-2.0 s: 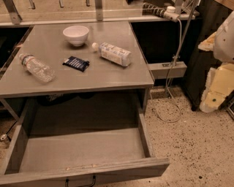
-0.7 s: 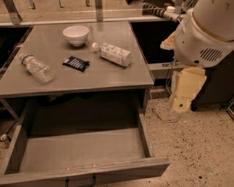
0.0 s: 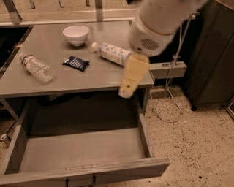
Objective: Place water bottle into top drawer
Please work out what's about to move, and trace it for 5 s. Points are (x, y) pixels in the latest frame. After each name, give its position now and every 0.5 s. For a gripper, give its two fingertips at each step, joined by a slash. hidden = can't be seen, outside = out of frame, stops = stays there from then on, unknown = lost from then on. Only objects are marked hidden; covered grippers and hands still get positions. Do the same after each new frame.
robot gripper with yellow fingers: (125, 96)/(130, 41) (100, 84)/(109, 36) (93, 86)/(103, 37) (70, 86)/(84, 37) (48, 86)/(64, 38) (43, 83)/(59, 37) (31, 75)/(49, 35) (30, 73)/(48, 34) (24, 74)/(41, 38) (19, 75)/(35, 40) (18, 77)/(34, 43)

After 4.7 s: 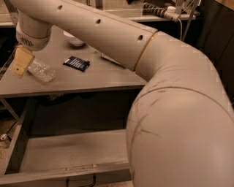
clear plastic water bottle: (38, 68) (38, 68) (38, 68) (38, 68) (39, 67) (39, 66) (39, 66) (42, 67) (47, 72) (50, 76) (50, 77)
robot gripper with yellow fingers: (17, 76)/(33, 41) (19, 77)/(35, 44) (21, 79)/(37, 47) (24, 79)/(38, 51) (29, 77)/(38, 57) (33, 75)/(39, 62) (36, 74)/(40, 63) (40, 75)/(44, 64) (45, 81)/(50, 70) (49, 87)/(54, 75) (49, 89)/(54, 77)

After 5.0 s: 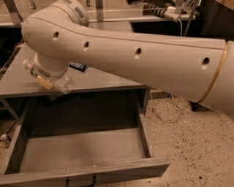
clear plastic water bottle: (50, 77) (49, 96) (51, 113) (53, 128) (55, 143) (56, 147) (56, 145) (57, 145) (57, 146) (57, 148) (55, 151)
robot gripper with yellow fingers: (49, 89)/(54, 77) (47, 108)/(53, 96) (46, 125)/(54, 113) (47, 140)/(55, 128) (48, 155)/(57, 144) (50, 158)/(59, 147) (52, 156)/(60, 145) (53, 155)/(61, 145) (53, 157)/(61, 147) (51, 158)/(62, 145) (43, 164)/(65, 140)

